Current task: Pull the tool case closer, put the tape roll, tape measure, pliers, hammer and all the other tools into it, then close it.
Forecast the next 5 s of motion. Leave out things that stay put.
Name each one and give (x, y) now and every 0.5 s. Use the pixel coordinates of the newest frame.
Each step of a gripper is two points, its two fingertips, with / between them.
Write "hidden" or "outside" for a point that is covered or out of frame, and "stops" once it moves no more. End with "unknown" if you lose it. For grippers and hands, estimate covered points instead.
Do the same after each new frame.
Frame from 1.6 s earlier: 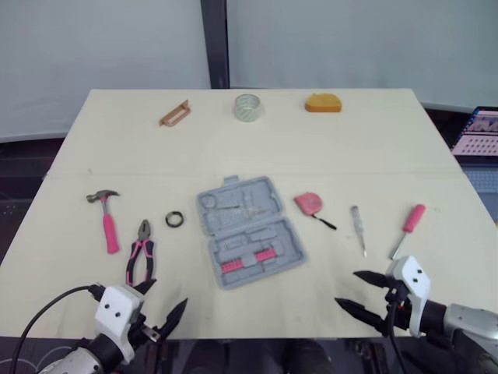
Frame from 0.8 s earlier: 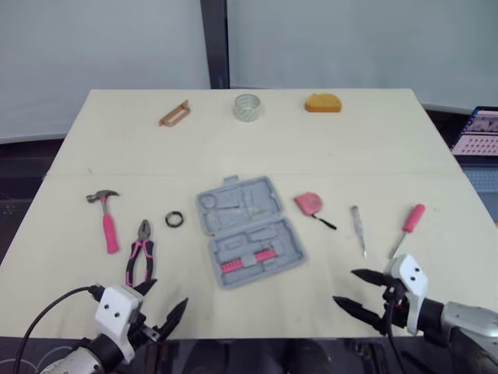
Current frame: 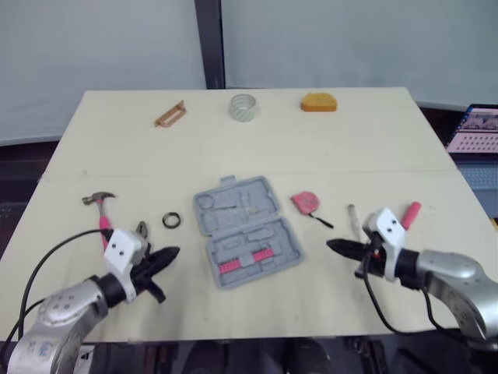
grey tool case: (248, 232) (244, 233) (241, 233) (238, 232) (238, 232) (241, 238) (249, 256) (258, 276) (266, 284) (269, 292) (271, 298)
black tape roll: (171, 221) (167, 222) (164, 223) hidden hidden hidden (161, 225) (164, 223) stops
pink tape measure: (306, 203) (302, 202) (298, 201) (295, 201) (293, 201) (293, 201) (295, 201) (299, 201) stops
left gripper: (178, 247)/(180, 249) (186, 241)/(187, 243) (193, 236)/(194, 238) (199, 236)/(200, 238) (202, 235)/(203, 238) (204, 241)/(205, 244) (209, 257)/(209, 259) (215, 272)/(216, 275) (222, 278)/(223, 280) (225, 285)/(226, 287) (226, 291)/(227, 292)
right gripper: (328, 242)/(326, 244) (309, 227)/(308, 229) (292, 215)/(291, 217) (280, 212)/(279, 214) (273, 210)/(272, 213) (275, 218)/(274, 220) (282, 238)/(281, 240) (294, 261)/(293, 263) (303, 273)/(302, 275) (307, 281)/(306, 283) (309, 286)/(308, 288)

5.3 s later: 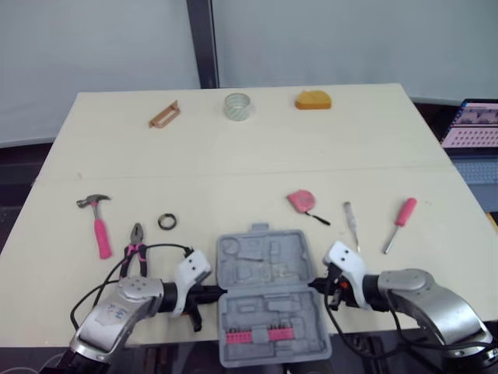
left gripper: (226, 291)/(227, 292) (208, 285)/(211, 293) (174, 280)/(184, 310) (147, 292)/(160, 335) (133, 285)/(147, 329) (128, 239)/(141, 276) (143, 225)/(154, 256) (162, 216)/(171, 242) (169, 217)/(177, 241) (174, 220)/(181, 242) (172, 222)/(176, 234)
right gripper: (308, 284)/(307, 285) (320, 281)/(318, 288) (348, 285)/(342, 308) (367, 281)/(357, 313) (361, 263)/(349, 298) (338, 241)/(325, 279) (337, 238)/(325, 276) (340, 238)/(327, 276) (342, 238)/(329, 275) stops

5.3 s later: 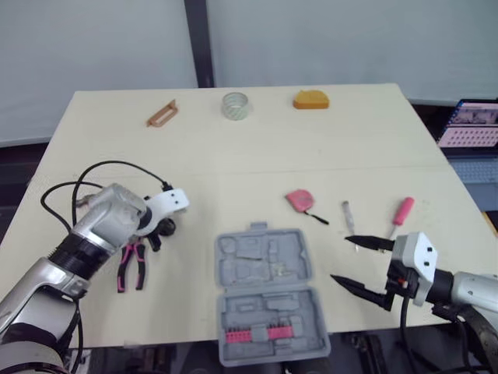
black tape roll: (166, 227) (183, 234) (205, 236) (228, 237) (229, 238) (229, 240) (228, 242) (229, 244) stops
left gripper: (170, 224)/(173, 230) (185, 235)/(186, 243) (206, 237)/(207, 245) (230, 237)/(230, 245) (231, 238)/(231, 246) (232, 240)/(231, 248) (232, 242)/(231, 250) (232, 241)/(232, 248) (233, 237)/(234, 243) (234, 234)/(236, 243) (236, 232)/(237, 245)
right gripper: (344, 238)/(330, 274) (347, 247)/(332, 283) (346, 250)/(331, 287) (345, 252)/(329, 288) (346, 255)/(329, 291) (348, 258)/(331, 293) (350, 259)/(331, 294) (349, 256)/(330, 290) (347, 251)/(328, 285) stops

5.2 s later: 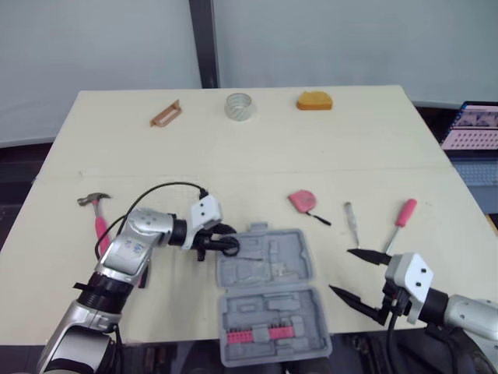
left gripper: (237, 231)/(237, 245) (237, 234)/(237, 247) (237, 240)/(237, 252) (237, 240)/(237, 251) (237, 238)/(238, 250) (237, 236)/(239, 249) (237, 237)/(238, 250) (236, 239)/(237, 251) (234, 234)/(237, 246) (230, 222)/(235, 233) (182, 262)/(195, 282)

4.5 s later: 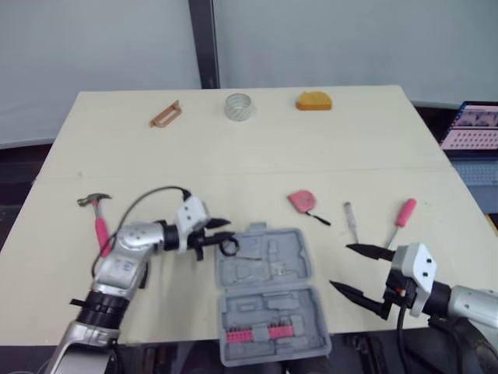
pink tape measure: (303, 202) (303, 202) (303, 203) (302, 202) (300, 202) (298, 202) (296, 201) (295, 201) (296, 201) (318, 223) (337, 260)
left gripper: (230, 222)/(235, 233) (182, 262)/(195, 282) (134, 302)/(156, 332) (155, 278)/(174, 312) (176, 254)/(191, 293) (174, 257)/(191, 295) (173, 259)/(191, 297) (172, 261)/(191, 298) (172, 259)/(191, 295) (179, 259)/(195, 296) (194, 264)/(204, 305)
right gripper: (345, 245)/(329, 280) (349, 259)/(333, 293) (352, 273)/(337, 306) (346, 248)/(328, 276) (341, 224)/(319, 245) (329, 218)/(310, 236) (317, 213)/(300, 227) (307, 209)/(294, 218) (305, 212)/(301, 216) (330, 236)/(328, 240) (344, 278)/(343, 281)

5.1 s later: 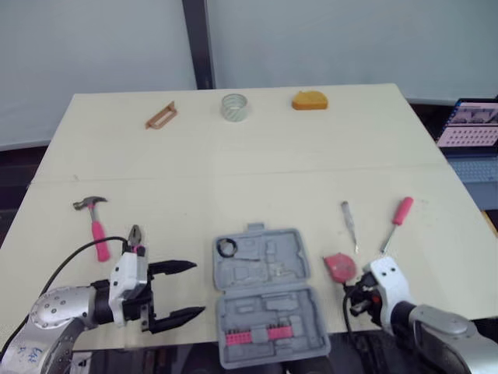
pink tape measure: (340, 268) (340, 280) (339, 283) (339, 284) (340, 284) (340, 284) (340, 284) (340, 283) (340, 280) (341, 273) (345, 253)
left gripper: (197, 265)/(206, 307) (201, 274)/(205, 321) (199, 274)/(205, 320) (198, 277)/(204, 323) (202, 275)/(207, 322) (201, 276)/(205, 326) (195, 283)/(198, 335) (193, 285)/(196, 339) (195, 283)/(198, 337) (195, 281)/(199, 333) (196, 276)/(202, 324)
right gripper: (346, 287)/(345, 290) (342, 299)/(340, 302) (338, 301)/(336, 305) (348, 296)/(326, 313) (375, 287)/(352, 309) (360, 259)/(358, 298) (345, 261)/(346, 298) (337, 264)/(339, 298) (339, 264)/(338, 295) (340, 259)/(339, 287) (344, 236)/(345, 268)

